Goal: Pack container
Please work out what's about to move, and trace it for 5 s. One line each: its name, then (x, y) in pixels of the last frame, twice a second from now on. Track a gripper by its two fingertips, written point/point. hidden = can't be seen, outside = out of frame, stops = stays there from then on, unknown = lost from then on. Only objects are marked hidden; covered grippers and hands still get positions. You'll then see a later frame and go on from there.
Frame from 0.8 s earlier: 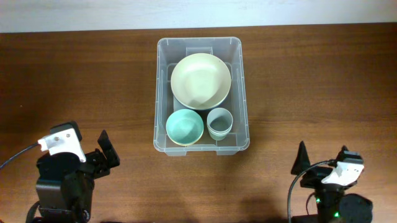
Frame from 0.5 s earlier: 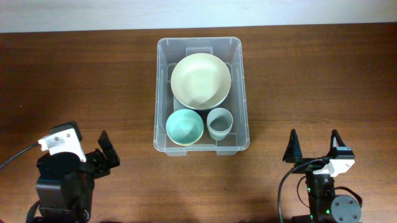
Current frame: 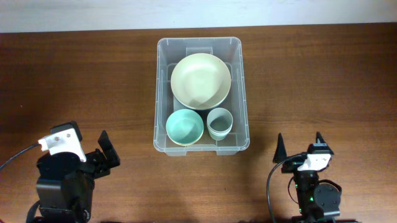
robot's left gripper: (64, 146)/(105, 133) (64, 146)/(105, 133) (64, 146)/(105, 133) (62, 160)/(103, 147) (70, 181)/(107, 167) (77, 158)/(110, 145) (69, 144)/(101, 131) (84, 140)/(119, 133) (95, 140)/(130, 137) (109, 139)/(143, 144) (109, 139)/(143, 144)

